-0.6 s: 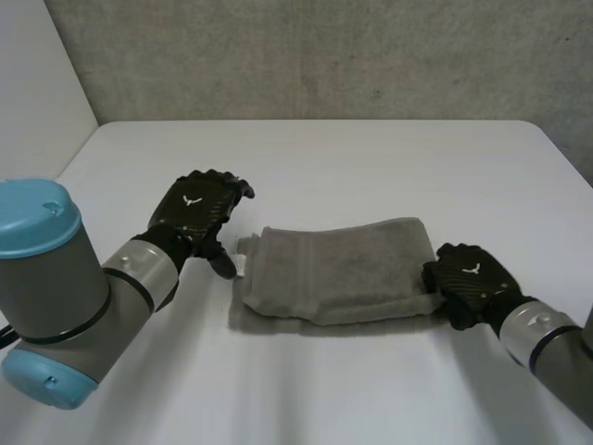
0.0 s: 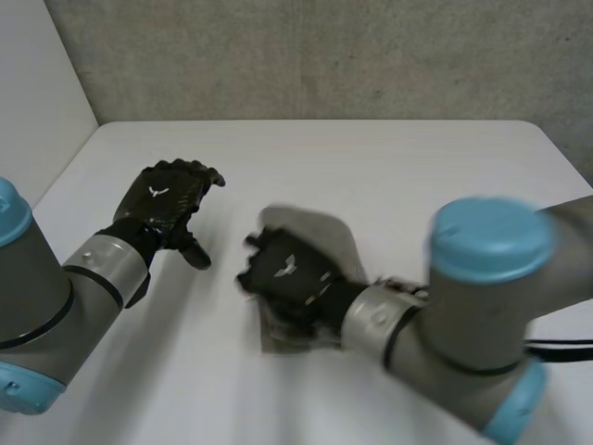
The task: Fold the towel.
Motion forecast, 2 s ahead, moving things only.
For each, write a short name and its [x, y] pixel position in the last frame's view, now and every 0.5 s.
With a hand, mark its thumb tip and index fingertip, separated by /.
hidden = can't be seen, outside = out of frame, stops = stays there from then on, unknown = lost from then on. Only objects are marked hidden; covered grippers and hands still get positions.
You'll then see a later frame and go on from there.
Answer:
gray towel: [309, 276] [304, 289] stops
left hand: [206, 264]/[222, 183] [230, 262]/[243, 182] [268, 291]/[275, 218] [248, 281]/[251, 208] [201, 211]/[200, 125]
right hand: [262, 302]/[241, 281] [305, 310]/[275, 253] [353, 313]/[326, 235] [381, 274]/[367, 193] [450, 178]/[452, 77]

